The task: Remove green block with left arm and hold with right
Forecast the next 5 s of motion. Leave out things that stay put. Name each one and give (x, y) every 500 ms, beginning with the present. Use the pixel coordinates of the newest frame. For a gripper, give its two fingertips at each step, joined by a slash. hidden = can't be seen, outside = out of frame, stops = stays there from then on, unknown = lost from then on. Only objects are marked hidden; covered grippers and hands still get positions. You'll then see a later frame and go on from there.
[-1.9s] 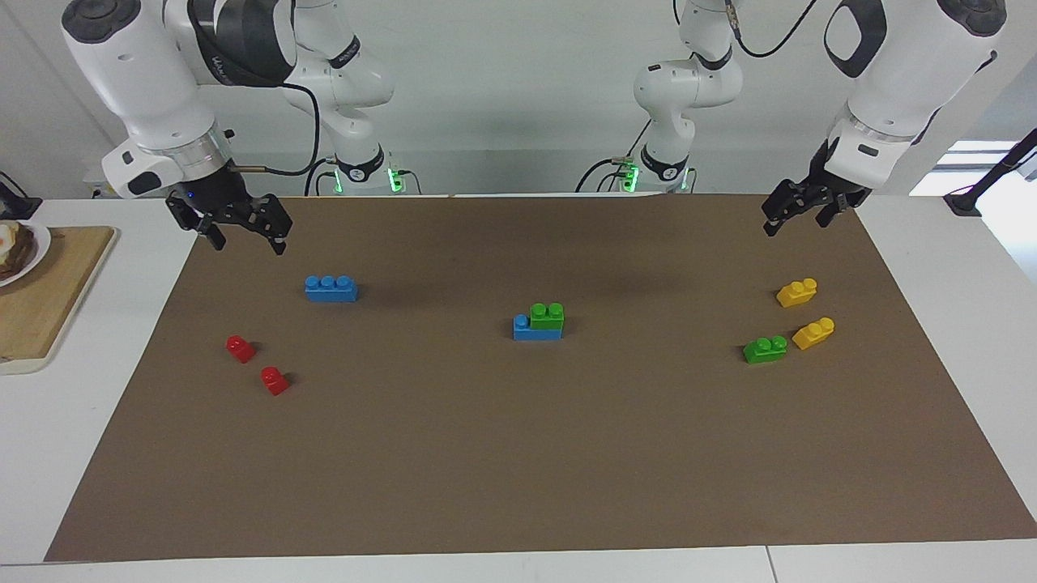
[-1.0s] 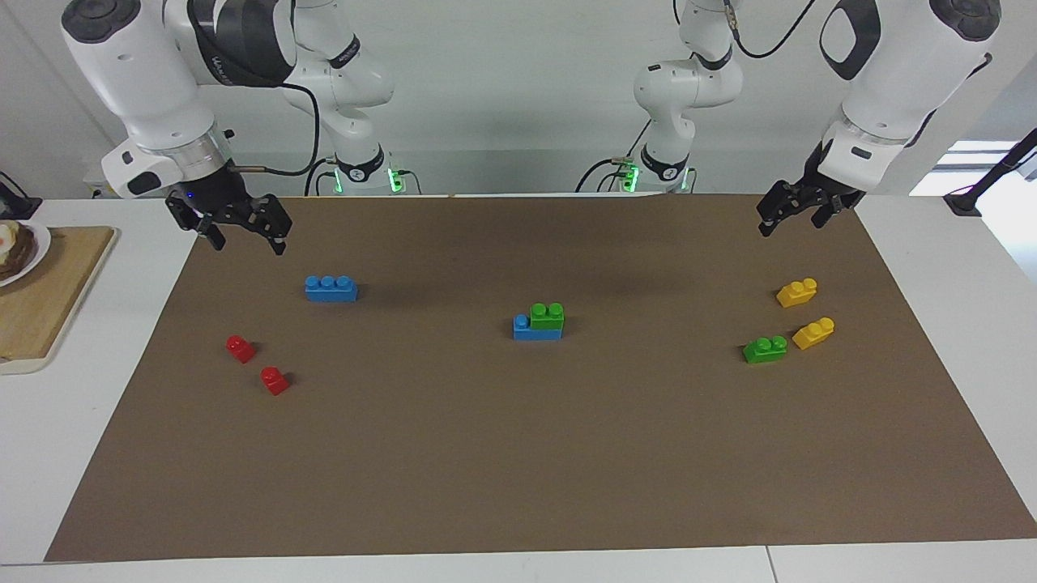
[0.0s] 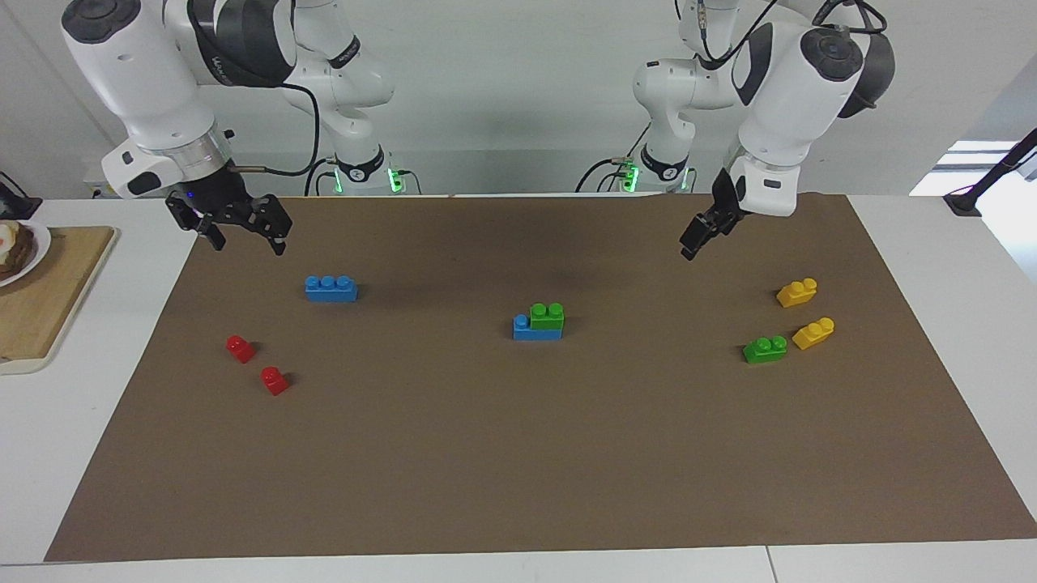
robot's left gripper: (690, 256)/(723, 233) (673, 273)/(684, 238) (653, 290)/(651, 251) (649, 295)/(642, 255) (614, 300)/(601, 261) (633, 307)/(616, 268) (632, 305)/(616, 266) (626, 303)/(611, 263) (614, 306)/(598, 268) (604, 305)/(584, 267) (577, 312)/(557, 276)
robot's right gripper: (223, 246)/(279, 251) (227, 248)/(279, 258) (286, 245)/(309, 274) (380, 252)/(390, 289) (430, 265)/(432, 305) (460, 278)/(461, 317) (486, 286)/(486, 324) (497, 300)/(496, 337) (506, 310)/(505, 345) (518, 308)/(517, 343) (521, 308)/(521, 342)

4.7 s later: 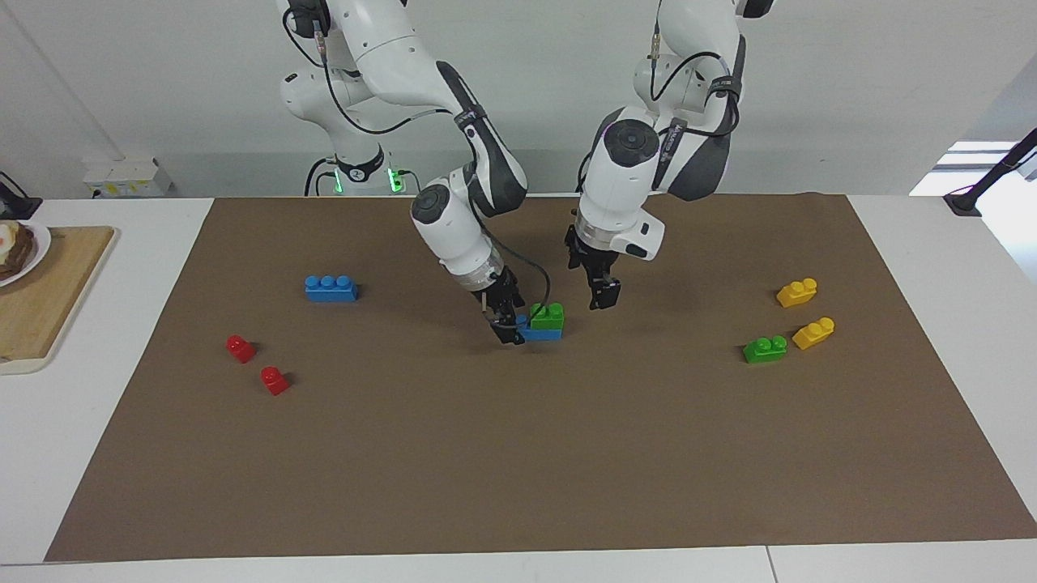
green block: (546, 316) (546, 316) (545, 318) (544, 320) (544, 320) (545, 319) (548, 319) (549, 318) (550, 317) (564, 313) (610, 294)
robot's left gripper: (595, 307)/(575, 270) (574, 318)/(554, 282) (578, 322)/(557, 286) (571, 321)/(552, 285) (562, 321)/(542, 286) (557, 331)/(538, 296) (557, 335)/(538, 301) (552, 331)/(544, 315) (553, 331)/(545, 314) (562, 316)/(556, 302) (607, 297)/(603, 283)

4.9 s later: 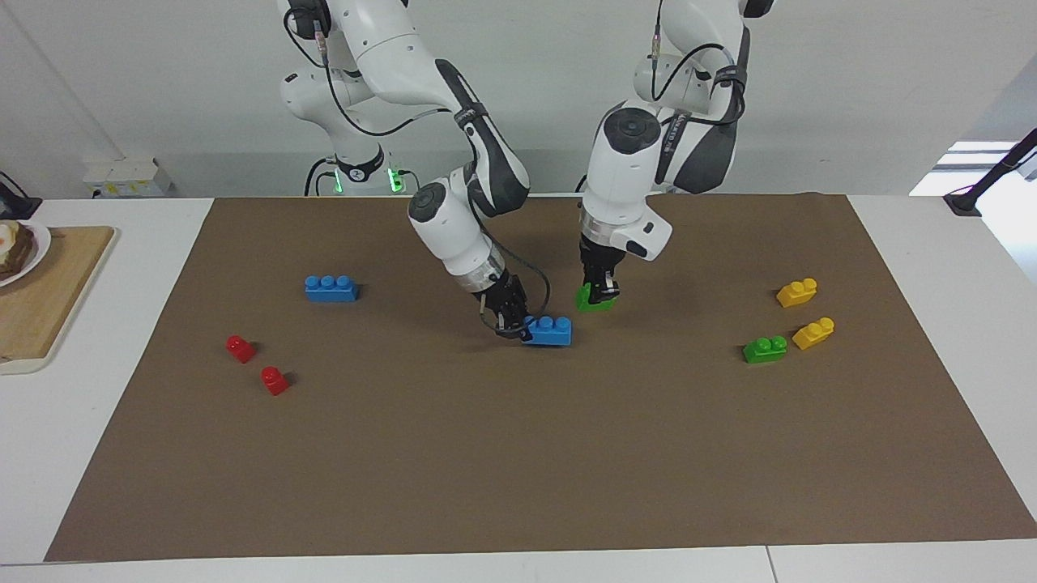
green block: (596, 298) (671, 278) (734, 271) (743, 285) stops
long blue block: (546, 332) (482, 338) (377, 343) (337, 337) stops
robot's left gripper: (597, 302)/(592, 287) (670, 282)/(670, 267) (728, 266)/(738, 255) (736, 278)/(750, 274) (732, 286)/(747, 284) (738, 291)/(752, 288) (733, 289)/(770, 282) (776, 234)/(821, 227) (782, 214)/(831, 209) stops
robot's right gripper: (529, 326)/(528, 339) (474, 333)/(473, 347) (351, 344)/(351, 358) (315, 335)/(315, 348) (321, 335)/(321, 348) (321, 331)/(321, 351) (316, 309)/(315, 344) (294, 273)/(299, 306) (243, 229)/(289, 241) (229, 199)/(284, 202) (223, 200)/(279, 203)

